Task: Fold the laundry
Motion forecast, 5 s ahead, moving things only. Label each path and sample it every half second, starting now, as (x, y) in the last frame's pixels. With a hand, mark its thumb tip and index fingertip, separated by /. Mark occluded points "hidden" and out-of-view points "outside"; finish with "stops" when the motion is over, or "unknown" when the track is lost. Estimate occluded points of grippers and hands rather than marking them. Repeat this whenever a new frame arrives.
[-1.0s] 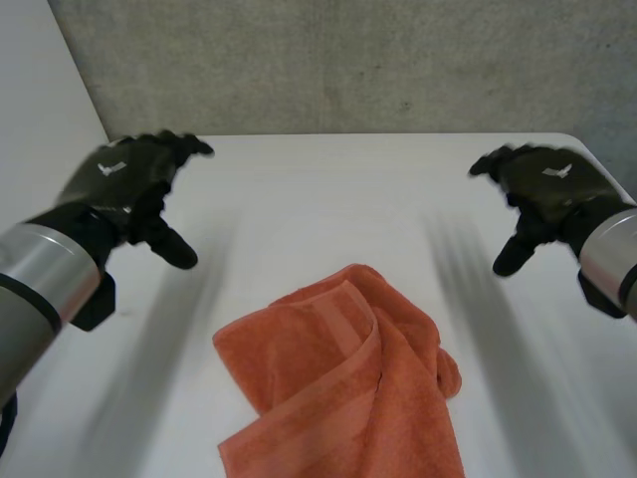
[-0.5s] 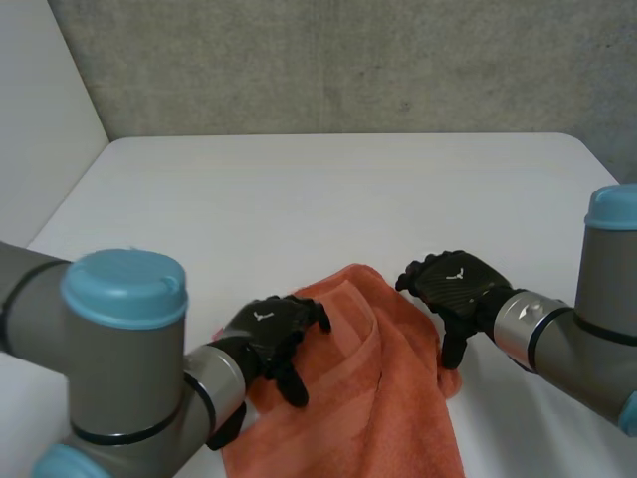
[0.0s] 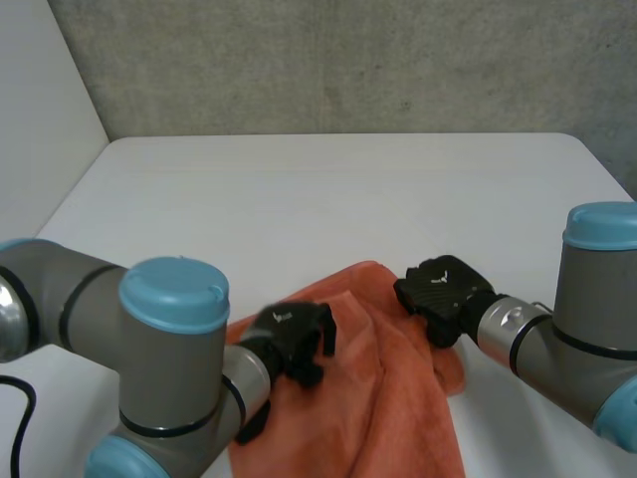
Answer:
orange towel: (346, 382) (333, 62) (317, 261) (320, 313) (320, 313) (318, 313) (305, 294) (262, 224) (250, 241) (240, 250) (226, 240)
left robot hand: (316, 377)/(328, 354) (173, 45)/(183, 17) (162, 280)/(169, 249) (168, 258)/(182, 166) (246, 310)/(260, 243) (193, 323)/(201, 278) (152, 258)/(160, 232) (107, 48)/(110, 21) (81, 53)/(85, 26) (59, 55)/(66, 29) (15, 59)/(16, 26)
right robot hand: (436, 339)/(408, 311) (499, 40)/(491, 5) (460, 303)/(441, 271) (441, 270)/(422, 216) (430, 304)/(399, 255) (419, 309)/(393, 269) (446, 238)/(428, 219) (521, 52)/(512, 30) (437, 212)/(417, 171) (372, 321)/(342, 271) (399, 248)/(392, 240)

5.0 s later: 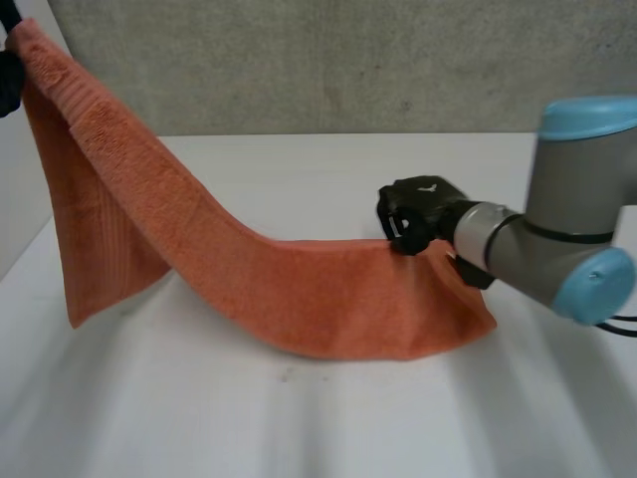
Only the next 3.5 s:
orange towel: (226, 240) (234, 266) (239, 231) (244, 195) (264, 162) (309, 234) (311, 238) (313, 241)
left robot hand: (15, 59)/(16, 26) (46, 129)/(52, 107) (41, 96)/(45, 68) (36, 63)/(38, 29) (69, 106)/(73, 76) (101, 218)/(105, 199) stops
right robot hand: (399, 248)/(392, 240) (433, 291)/(412, 257) (424, 193)/(409, 163) (415, 95)/(405, 69) (468, 202)/(450, 172) (471, 309)/(454, 245) (482, 303)/(471, 246) (493, 297)/(488, 248)

